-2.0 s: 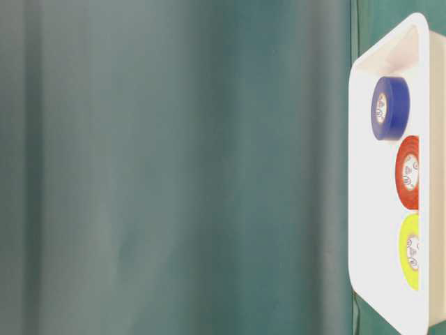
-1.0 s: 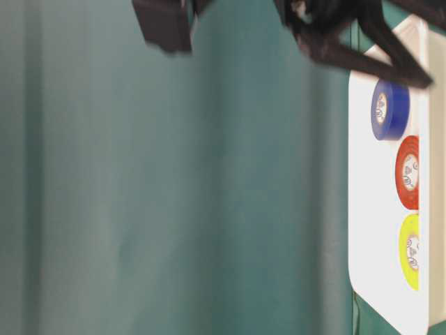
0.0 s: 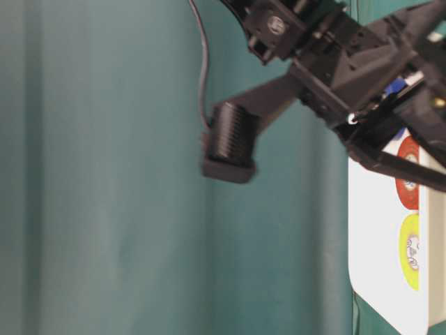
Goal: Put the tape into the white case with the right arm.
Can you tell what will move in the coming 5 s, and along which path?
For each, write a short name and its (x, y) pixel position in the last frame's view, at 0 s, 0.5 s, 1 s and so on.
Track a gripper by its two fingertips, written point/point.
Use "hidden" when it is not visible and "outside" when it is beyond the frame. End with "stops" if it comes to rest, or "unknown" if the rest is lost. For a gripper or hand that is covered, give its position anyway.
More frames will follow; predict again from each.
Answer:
white tape roll: hidden hidden hidden hidden hidden (341, 165) (354, 171) (372, 178) (383, 183) stops
robot's right gripper: outside outside outside outside/(445, 190) (404, 187)/(399, 185) (347, 181)/(345, 177) (367, 173)/(365, 170) (378, 184)/(361, 163) (371, 131)/(356, 117) (356, 0)/(343, 2) outside

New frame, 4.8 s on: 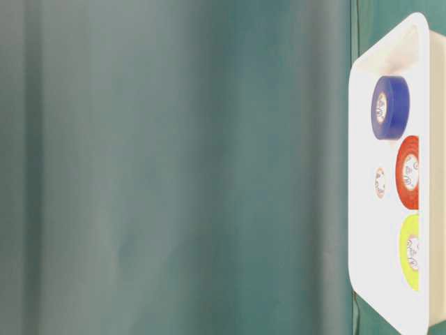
robot's right gripper: outside outside outside outside outside outside outside outside outside outside (416, 61)/(412, 62)

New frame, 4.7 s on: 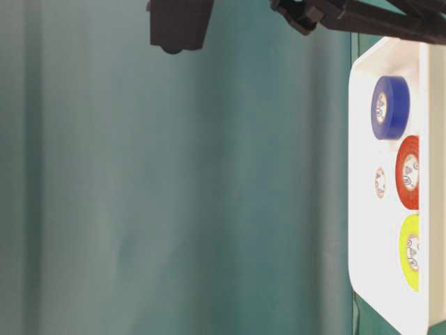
green tape roll: hidden hidden (378, 81) (400, 93) (412, 98) (413, 97) (413, 97) (413, 97) (413, 97) (413, 97) hidden
robot's right gripper: outside (388, 75)/(384, 75) (359, 79)/(357, 78) (369, 81)/(366, 80) (398, 59)/(376, 52) outside outside outside outside outside/(432, 22) outside

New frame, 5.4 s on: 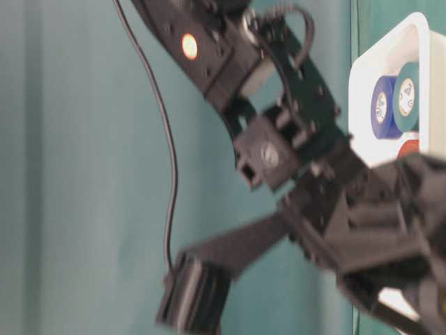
black tape roll: hidden hidden hidden hidden hidden hidden hidden hidden hidden (365, 283) (367, 253)
robot's right gripper: outside outside outside outside outside outside outside outside outside/(350, 334) (366, 295)/(363, 291) (371, 265)/(368, 261)

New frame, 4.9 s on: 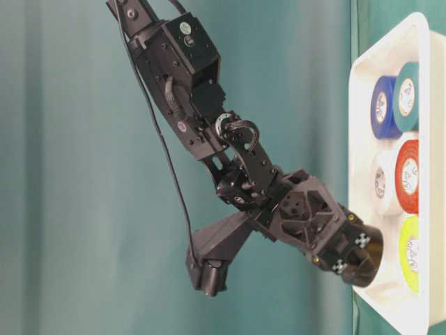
black tape roll: (364, 255) (385, 244) (394, 248) stops
robot's right gripper: (368, 272)/(365, 268) (379, 262)/(366, 247) (362, 244)/(343, 220) (342, 147)/(328, 138) (344, 65)/(329, 65) outside/(327, 5) outside outside outside outside outside

